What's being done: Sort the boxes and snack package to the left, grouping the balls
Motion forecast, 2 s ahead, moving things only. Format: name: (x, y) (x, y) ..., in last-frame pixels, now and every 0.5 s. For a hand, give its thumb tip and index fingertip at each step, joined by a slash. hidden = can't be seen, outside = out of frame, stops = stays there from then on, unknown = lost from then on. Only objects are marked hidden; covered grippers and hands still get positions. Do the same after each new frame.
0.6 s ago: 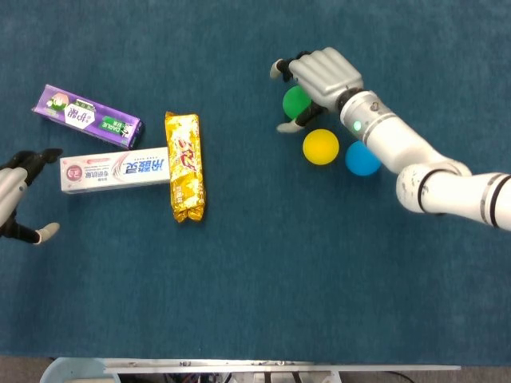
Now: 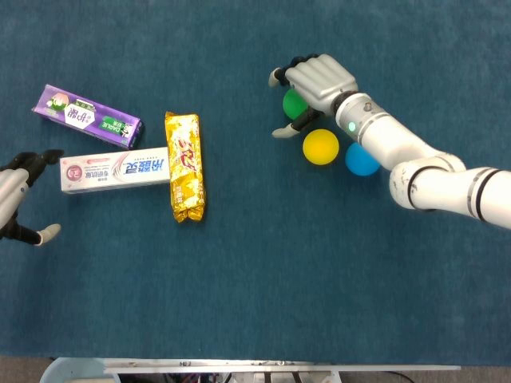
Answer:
green ball: (300, 104) (312, 119) (323, 126) stops
yellow ball: (321, 147) (322, 152) (316, 161) stops
left robot hand: (58, 227)/(62, 152) (61, 227)/(65, 153) (65, 227)/(70, 153) (64, 219)/(68, 145) (47, 188)/(38, 109)
right robot hand: (275, 134)/(271, 84) (299, 149)/(295, 102) (329, 153)/(325, 106) (341, 137)/(334, 82) (409, 108)/(401, 39)

